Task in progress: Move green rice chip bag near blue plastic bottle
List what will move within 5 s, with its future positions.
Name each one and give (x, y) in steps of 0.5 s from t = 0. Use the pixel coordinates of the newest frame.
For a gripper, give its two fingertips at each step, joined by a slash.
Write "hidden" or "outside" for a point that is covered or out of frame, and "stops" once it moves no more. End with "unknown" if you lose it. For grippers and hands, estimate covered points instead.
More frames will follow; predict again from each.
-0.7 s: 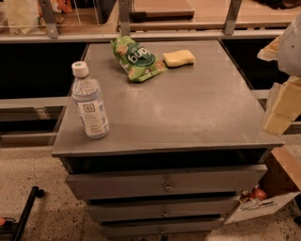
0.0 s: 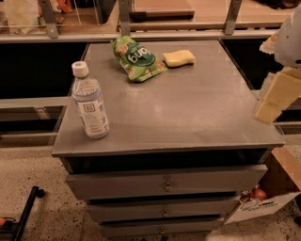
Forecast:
robot gripper with tan fingers: (260, 120)/(260, 49) (224, 100)/(229, 35) (188, 80)/(198, 22) (182, 80)/(193, 23) (164, 80)/(174, 26) (146, 78)/(158, 30) (127, 77)/(142, 34) (124, 75)/(140, 36) (125, 73)/(141, 39) (128, 74)/(140, 47) (130, 74)/(138, 57)

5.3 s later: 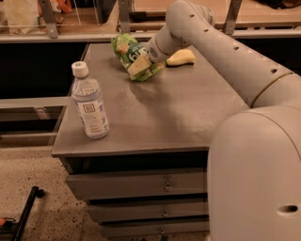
green rice chip bag: (138, 58) (137, 59) (139, 62) (146, 67) (151, 74) (147, 81) (133, 88) (130, 89) (127, 88) stops
robot gripper with tan fingers: (130, 73)/(136, 62) (136, 70)/(139, 63) (143, 70)/(145, 64) (153, 73)/(155, 67) (161, 79)/(163, 73) (160, 86)/(161, 79) (147, 92)/(149, 85) (145, 93)/(146, 85) (142, 92)/(143, 83) (142, 99)/(140, 68) (151, 101)/(146, 53)

